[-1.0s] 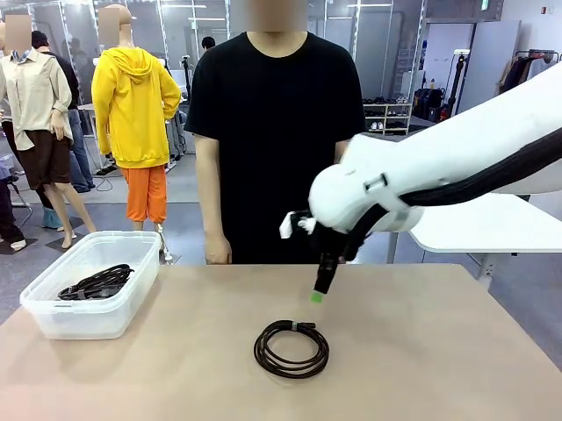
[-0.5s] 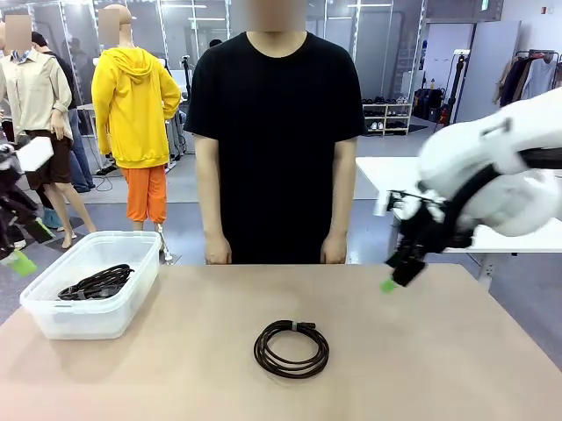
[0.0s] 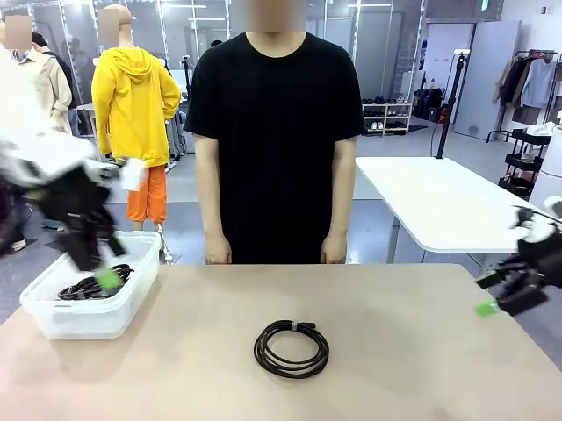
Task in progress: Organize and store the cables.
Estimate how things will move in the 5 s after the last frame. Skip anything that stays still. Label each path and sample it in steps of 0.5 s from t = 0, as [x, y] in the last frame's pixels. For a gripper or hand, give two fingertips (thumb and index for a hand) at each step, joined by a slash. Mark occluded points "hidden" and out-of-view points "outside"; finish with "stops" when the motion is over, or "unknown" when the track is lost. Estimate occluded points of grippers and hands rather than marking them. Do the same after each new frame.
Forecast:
coiled black cable: [292, 349] [292, 349] [292, 349] [292, 349] [292, 349] [292, 349] [292, 349] [292, 349] [293, 340] [295, 318] [295, 298]
hand on the left: [229, 264]/[223, 273] [224, 264]/[218, 273] [219, 264]/[213, 273] [215, 264]/[209, 273] [214, 264]/[207, 273] [216, 264]/[210, 273] [226, 264]/[220, 273] [234, 263]/[228, 273] stops
hand on the right: [322, 264]/[329, 273] [318, 264]/[325, 273] [313, 263]/[320, 273] [309, 263]/[316, 273] [308, 263]/[315, 273] [310, 263]/[317, 273] [319, 263]/[326, 273] [328, 263]/[334, 273] [331, 263]/[338, 273] stops
robot's left gripper: [114, 283]/[126, 254] [206, 279]/[210, 254] [228, 291]/[232, 267] [230, 290]/[234, 266] [255, 303]/[258, 277] [282, 308]/[281, 282] [297, 326]/[295, 301] [301, 336]/[299, 321] [293, 333]/[292, 321] [292, 323]/[291, 319] [288, 267]/[287, 263]
robot's right gripper: [482, 288]/[480, 312] outside outside stops

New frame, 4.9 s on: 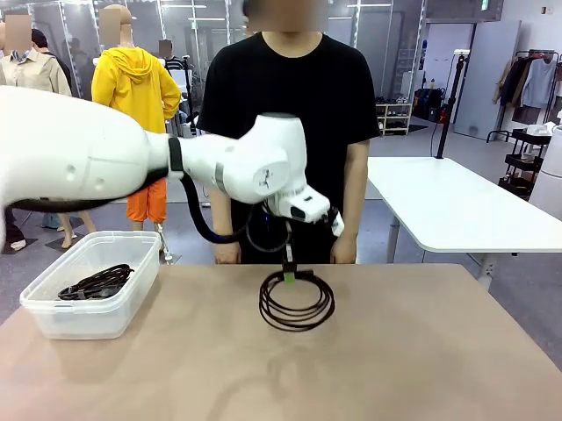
coiled black cable: [297, 301] [289, 286] [290, 286] [235, 251] [165, 238] [110, 244] [98, 262] [102, 272] stops
robot's left gripper: [290, 277]/[290, 273] [283, 261]/[282, 257] [283, 260]/[283, 256] [235, 231]/[235, 227] [161, 215]/[160, 212] [101, 227]/[100, 224] [87, 251]/[86, 248] [91, 258]/[81, 242] [90, 255]/[78, 238] stops

